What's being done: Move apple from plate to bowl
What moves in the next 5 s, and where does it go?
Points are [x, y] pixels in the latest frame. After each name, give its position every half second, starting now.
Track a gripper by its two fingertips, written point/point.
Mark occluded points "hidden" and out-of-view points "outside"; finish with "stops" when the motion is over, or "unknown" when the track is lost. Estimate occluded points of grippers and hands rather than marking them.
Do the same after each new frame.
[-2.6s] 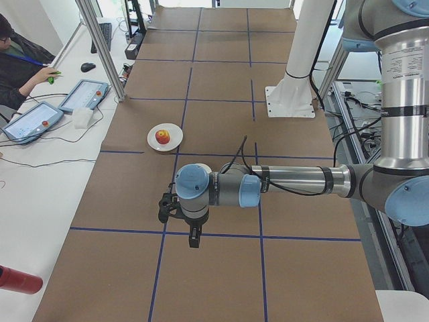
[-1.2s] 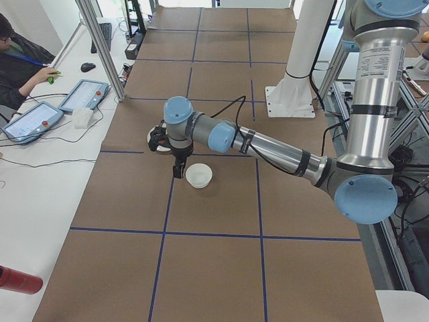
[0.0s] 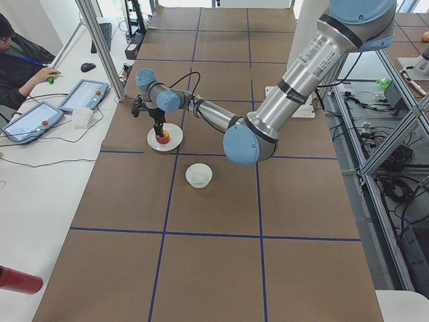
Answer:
red-yellow apple: [162, 137] [162, 137] [162, 137] [162, 137] [164, 137] [170, 138] [177, 140] [197, 167] [199, 169] [200, 171] [196, 173]
robot gripper: [160, 137]/[161, 132] [157, 139]/[159, 134] [158, 141]/[160, 135] [160, 142]/[162, 136] [163, 144]/[164, 137] [170, 145]/[171, 138] [177, 148]/[178, 141] [199, 175]/[200, 167] stops

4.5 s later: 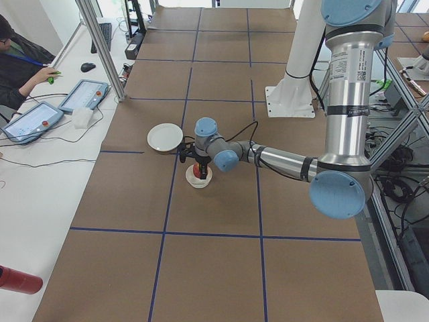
robot gripper: [203, 179]/[203, 171] [201, 177]/[201, 169] [192, 177]/[193, 170] [172, 181]/[175, 176] [174, 200]/[176, 195] [182, 225]/[183, 220] [187, 242]/[188, 237] stops

